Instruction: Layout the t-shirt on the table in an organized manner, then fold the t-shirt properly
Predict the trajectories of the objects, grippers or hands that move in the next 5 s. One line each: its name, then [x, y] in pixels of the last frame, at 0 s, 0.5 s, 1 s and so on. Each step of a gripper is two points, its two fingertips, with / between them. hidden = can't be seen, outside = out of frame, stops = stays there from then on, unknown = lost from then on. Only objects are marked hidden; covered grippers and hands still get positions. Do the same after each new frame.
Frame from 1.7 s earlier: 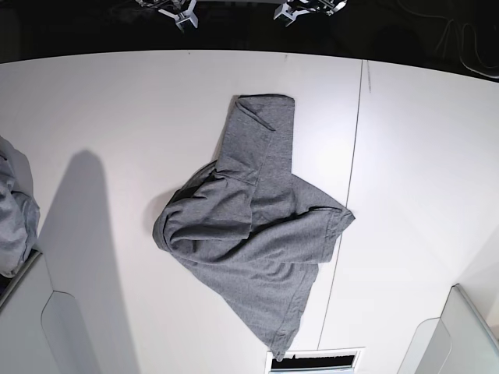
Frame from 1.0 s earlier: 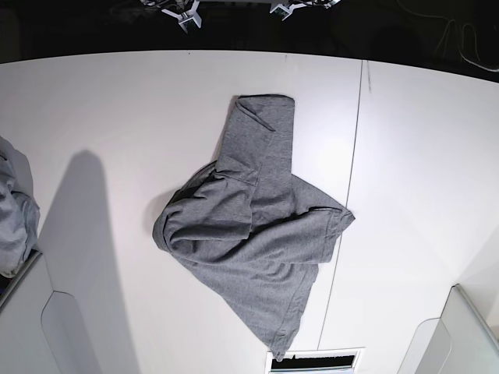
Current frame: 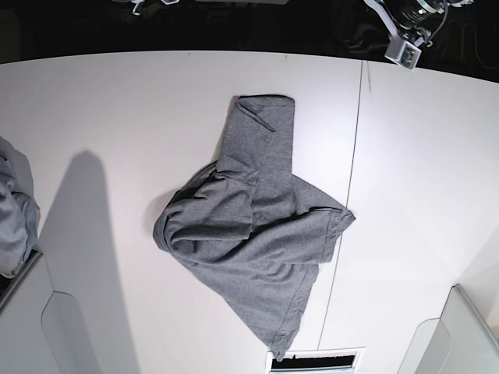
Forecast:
dark grey t-shirt: [256, 226] [256, 226] [256, 226] [257, 226] [257, 226] [275, 235] [282, 232] [272, 214] [274, 210] [261, 213] [230, 233]
robot's left gripper: [346, 50]/[338, 46] [390, 132]/[368, 114] [370, 177]/[345, 162] [375, 225]/[351, 220] [348, 230]/[326, 225] [382, 247]/[380, 247] [394, 289]/[393, 288] [371, 255]/[370, 254] [317, 228]/[316, 226] [326, 231]/[319, 222] [346, 224]/[336, 215]
robot's right gripper: outside [185, 66]/[185, 66] [210, 151]/[189, 157] [252, 161]/[231, 167] [253, 159]/[233, 166] [223, 189]/[222, 189] [144, 202]/[144, 202] [178, 235]/[150, 239] [325, 223]/[298, 246] [304, 256]/[303, 256] [243, 307]/[242, 308]

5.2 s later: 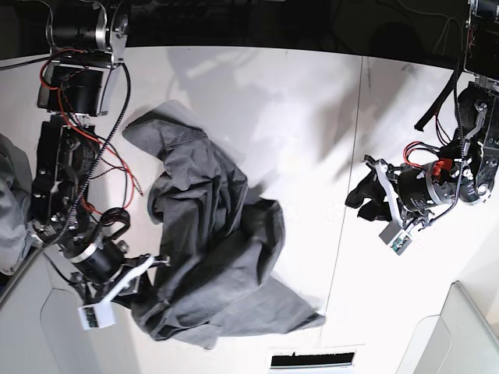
dark grey t-shirt: [212, 245] [189, 235] [186, 234] [186, 234] [186, 235] [171, 226] [168, 220] [166, 216] [173, 214] [189, 209] [192, 206]
robot's left gripper: [353, 218]/[339, 206] [315, 225]/[295, 210] [248, 230]/[225, 215] [224, 212]/[219, 210] [293, 265]/[292, 265] [311, 178]/[311, 177] [296, 203]/[279, 186] [301, 192]/[284, 176] [307, 223]/[289, 206] [337, 232]/[318, 217] [313, 181]/[295, 166]
robot's right gripper: [161, 320]/[160, 320] [118, 240]/[92, 234] [195, 206]/[165, 205] [190, 203]/[186, 203] [140, 225]/[140, 225] [95, 173]/[94, 173] [148, 195]/[128, 198] [207, 208]/[196, 213] [230, 241]/[229, 241] [290, 160]/[261, 187] [219, 258]/[185, 264]

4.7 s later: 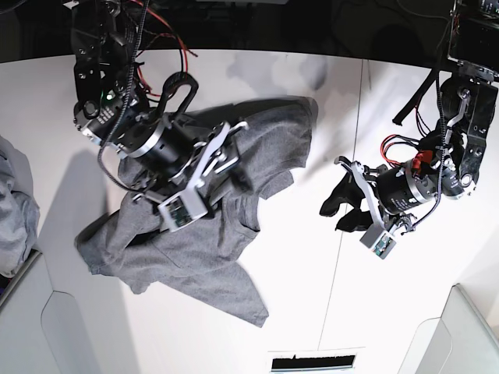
dark grey t-shirt: [195, 206] [190, 206] [186, 206] [236, 216] [319, 228] [328, 207] [294, 171] [285, 163] [268, 162] [222, 187] [221, 188]
robot's left gripper: [331, 226]/[313, 211] [301, 170]/[282, 155] [277, 125]/[270, 120] [328, 181]/[327, 180] [481, 290]/[480, 290] [338, 183]/[337, 181] [187, 58]/[187, 55] [200, 100]/[191, 76] [292, 131]/[280, 117] [287, 143]/[276, 130] [300, 177]/[288, 163]
robot's right gripper: [252, 201]/[218, 219] [251, 258]/[220, 265] [244, 229]/[242, 230] [286, 308]/[283, 309] outside [216, 326]/[215, 326] [222, 262]/[206, 263] [245, 213]/[228, 215] [239, 241]/[238, 242] [147, 325]/[117, 320] [173, 212]/[151, 205]

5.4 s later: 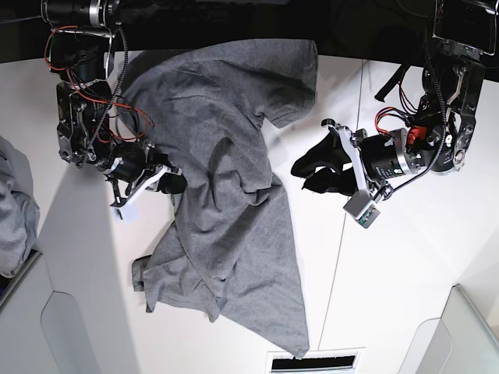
dark grey t-shirt: [224, 189] [184, 196] [166, 199] [162, 199] [160, 199] [161, 199] [180, 195] [190, 174] [162, 165] [158, 165] [157, 165]
robot's left gripper: [301, 183]/[287, 168] [308, 186]/[288, 164] [308, 198]/[287, 176] [303, 218]/[281, 207] [262, 227]/[239, 226] [223, 225]/[215, 225] [272, 267]/[271, 266] [123, 216]/[121, 211] [169, 224]/[150, 196] [228, 144]/[212, 115] [247, 141]/[231, 114]
robot's right gripper: [182, 192]/[179, 191] [109, 253]/[107, 253] [69, 209]/[52, 202] [180, 183]/[168, 183] [177, 176]/[165, 176] [151, 178]/[140, 177] [151, 178]/[140, 177] [131, 157]/[131, 157] [133, 155]/[124, 154] [148, 141]/[128, 140] [202, 109]/[179, 116]

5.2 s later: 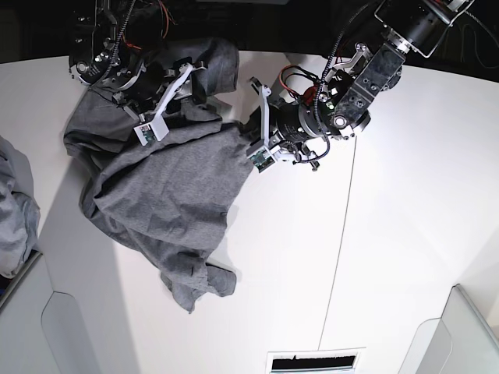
dark grey t-shirt: [157, 165] [159, 174] [161, 181] [163, 181] [166, 181] [167, 179] [175, 174] [171, 175] [151, 171] stops
robot's left gripper: [244, 138]/[235, 125] [281, 173]/[280, 171] [313, 197]/[301, 181] [309, 188]/[297, 171] [354, 200]/[340, 187] [363, 186]/[348, 174] [385, 199]/[370, 189] [434, 230]/[418, 223] [409, 223]/[393, 216] [265, 184]/[244, 164] [216, 218]/[196, 201]
robot's right gripper: [203, 107]/[181, 113] [145, 114]/[143, 114] [153, 116]/[138, 120] [212, 157]/[186, 176] [243, 150]/[227, 174] [230, 187]/[229, 188] [298, 205]/[297, 206] [221, 297]/[219, 298] [115, 233]/[89, 224] [123, 185]/[100, 176] [126, 150]/[104, 143]

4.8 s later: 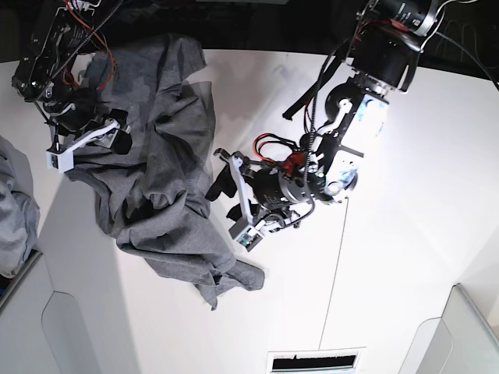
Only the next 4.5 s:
dark grey t-shirt: [152, 171] [152, 171] [152, 171] [152, 171] [153, 171] [153, 171] [153, 170] [153, 170] [168, 171] [198, 170]
robot's left gripper: [221, 214]/[199, 195] [180, 207]/[161, 189] [120, 184]/[105, 160] [106, 228]/[89, 202] [193, 211]/[175, 191] [219, 201]/[199, 191] [211, 203]/[190, 195] [197, 193]/[196, 193] [232, 244]/[231, 243] [295, 240]/[294, 239]
robot's right gripper: [125, 157]/[102, 149] [128, 149]/[106, 141] [129, 134]/[106, 127] [125, 139]/[102, 133] [135, 181]/[111, 177] [151, 174]/[126, 170] [152, 173]/[127, 169] [148, 165]/[122, 161] [147, 163]/[121, 159] [122, 150]/[116, 148]

